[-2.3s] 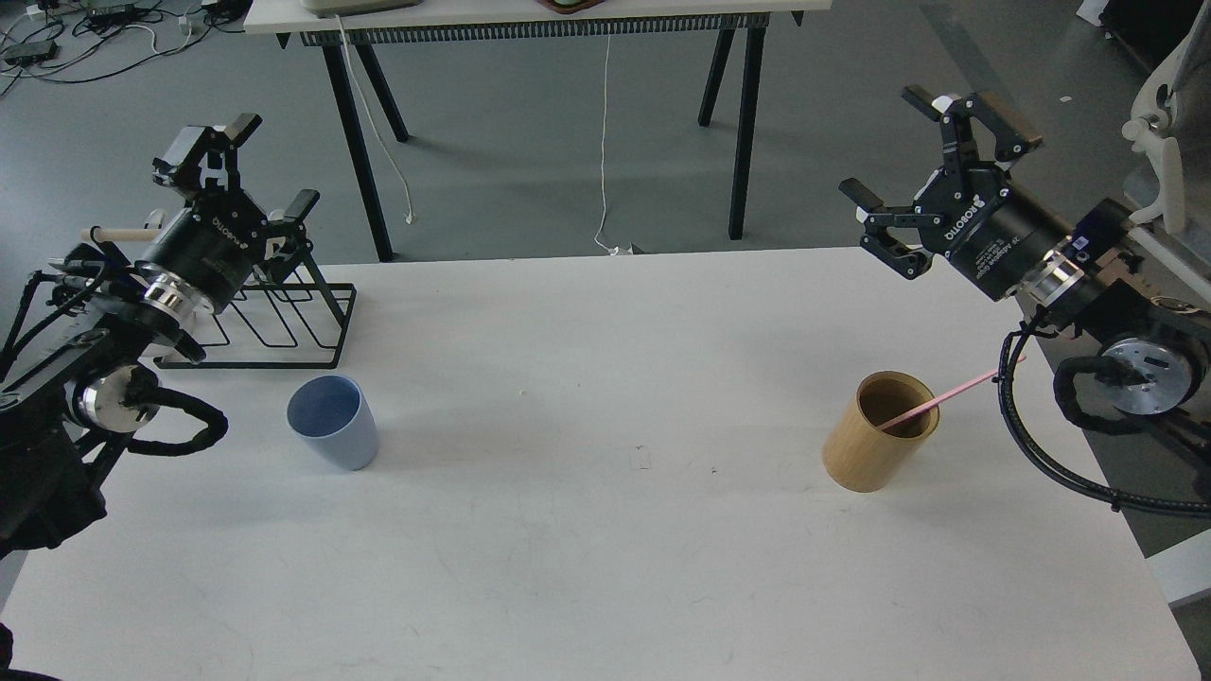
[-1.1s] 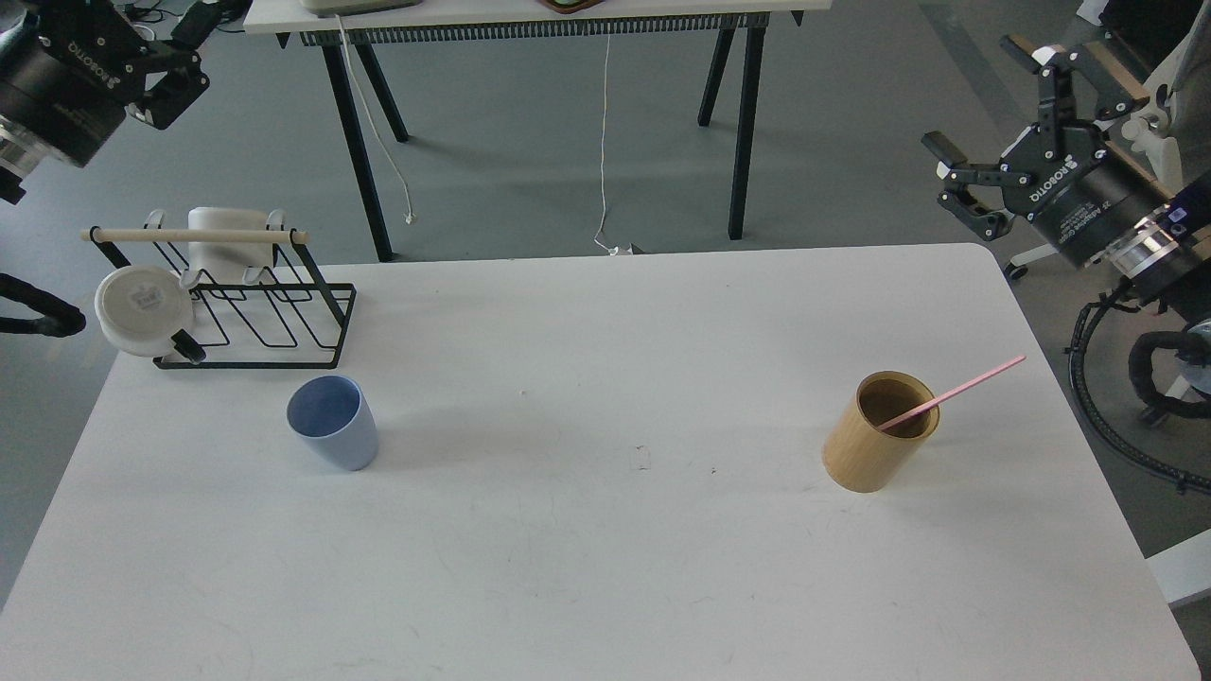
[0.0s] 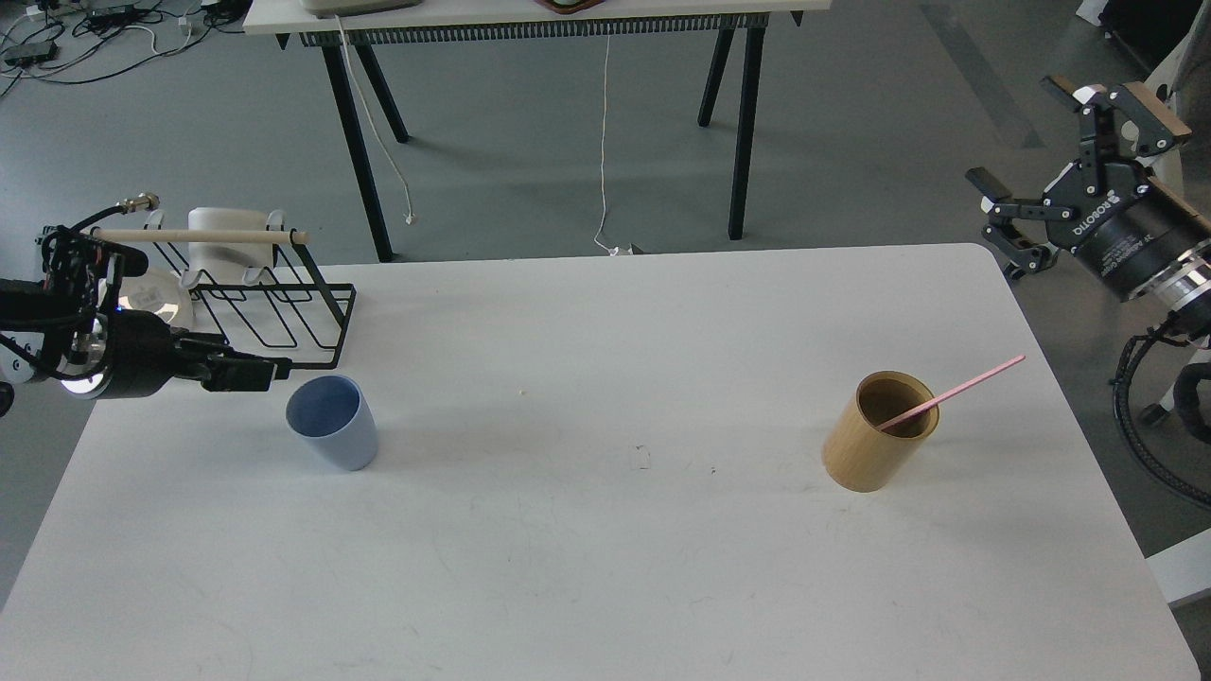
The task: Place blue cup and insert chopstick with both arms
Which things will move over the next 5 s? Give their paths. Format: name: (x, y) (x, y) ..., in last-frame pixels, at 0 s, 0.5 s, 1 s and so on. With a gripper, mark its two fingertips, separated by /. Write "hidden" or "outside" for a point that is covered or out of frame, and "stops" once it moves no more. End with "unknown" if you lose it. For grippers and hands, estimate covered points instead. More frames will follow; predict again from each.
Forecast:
blue cup: (333, 422) (331, 423) (328, 426) (323, 426) (450, 397) (587, 392) (641, 416) (621, 440) (600, 441) (611, 440) (629, 439)
robot's left gripper: (280, 367)/(217, 345) (301, 397)/(240, 380) (311, 408)/(272, 398) (295, 405)/(293, 405) (374, 372)/(373, 371) (562, 370)/(560, 368) (645, 379)/(643, 376) (625, 420)/(623, 415) (587, 410)/(583, 405) (593, 413)/(585, 402) (601, 396)/(567, 355)
robot's right gripper: (1053, 85)/(981, 169) (1090, 108)/(1020, 191) (1092, 113)/(1023, 196) (1090, 125)/(1022, 206) outside/(1186, 206) outside outside outside outside stops

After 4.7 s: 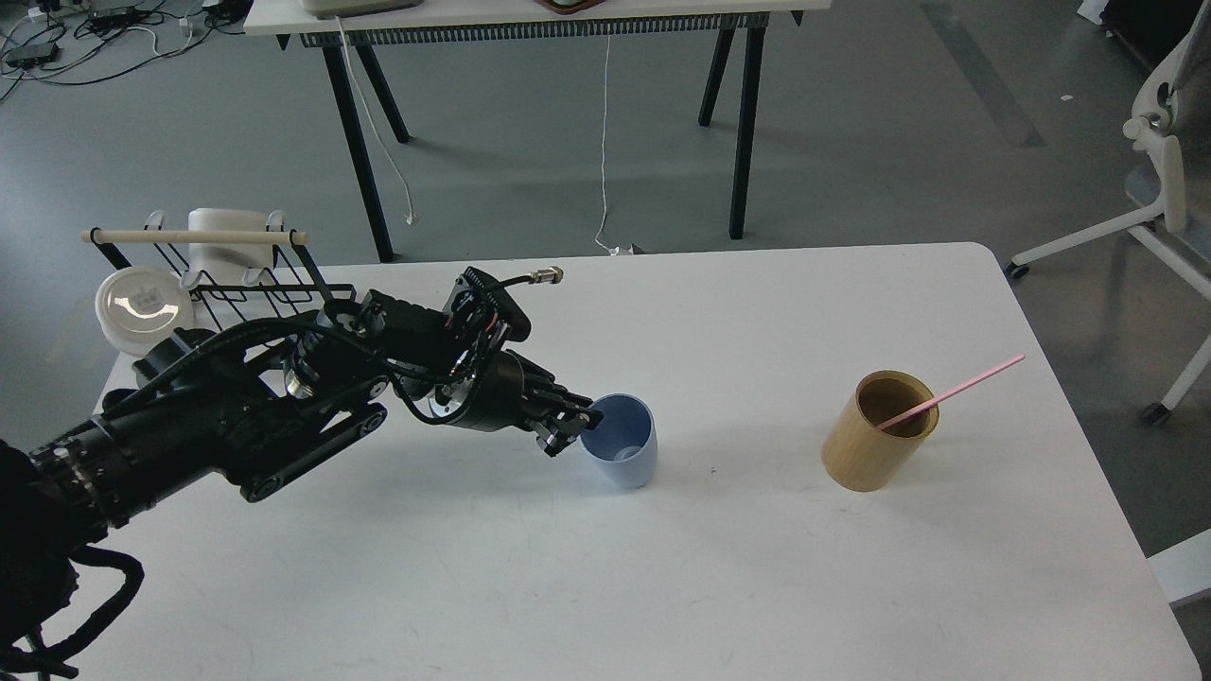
pink chopstick: (940, 399) (940, 399) (940, 399) (940, 399) (940, 399) (940, 399) (940, 399) (934, 396) (956, 357) (956, 284) (784, 294)
robot's left gripper: (597, 417)/(582, 398) (592, 340)/(551, 303) (526, 117)/(516, 170) (516, 105)/(514, 164) (517, 119)/(514, 178) (516, 133)/(513, 191) (520, 145)/(518, 203) (519, 151)/(517, 209) (525, 159)/(523, 216) (525, 164)/(523, 221) (488, 177)/(489, 236)
robot's right gripper: outside outside (1200, 256)/(1184, 329) (1120, 346)/(1179, 362) (998, 361)/(1047, 363) (1000, 357)/(1028, 358) (995, 363)/(1009, 363) (992, 355)/(994, 355) (1017, 308)/(1018, 308) (1060, 225)/(1060, 225) (851, 202)/(851, 202)

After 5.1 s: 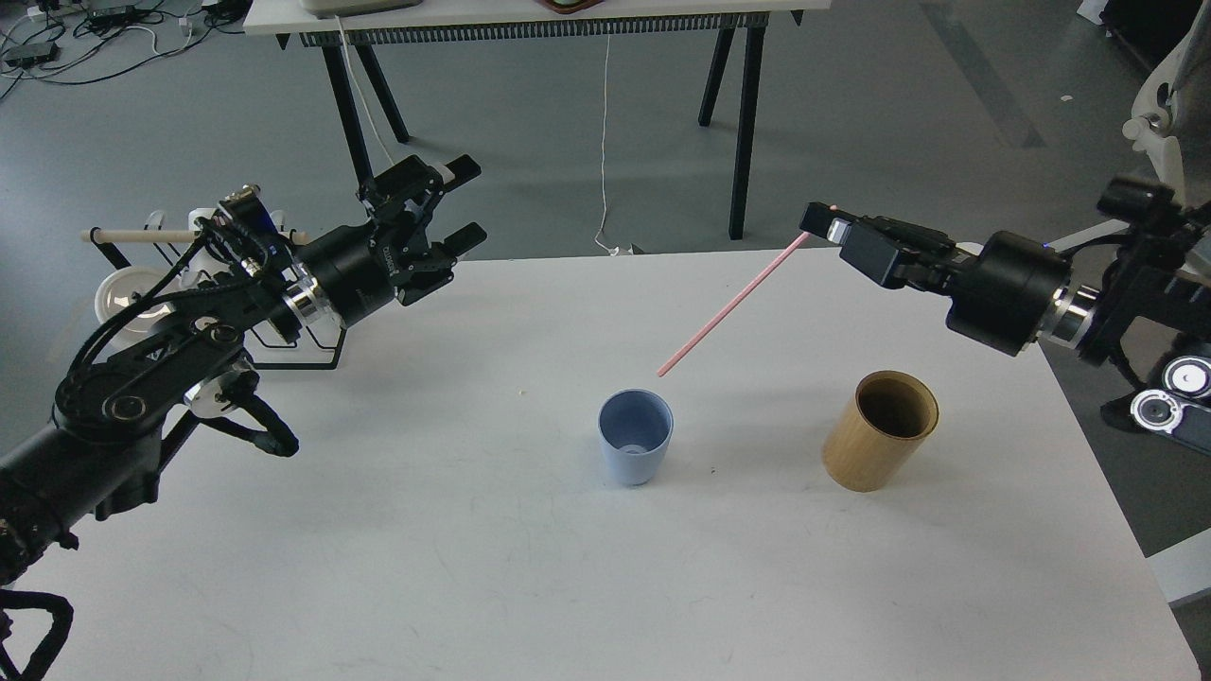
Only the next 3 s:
pink chopstick: (736, 303) (676, 340) (668, 366) (670, 391) stops
robot's left gripper: (477, 175)/(480, 235) (463, 187)/(468, 247) (457, 188)/(463, 249) (454, 183)/(460, 244) (433, 161)/(451, 227) (356, 151)/(386, 220) (361, 154)/(390, 223)
robot's right gripper: (809, 219)/(809, 219) (727, 257)/(727, 257) (708, 278)/(730, 269) (692, 262)/(730, 255) (874, 105)/(862, 175) (873, 153)/(823, 234) (868, 118)/(802, 197)

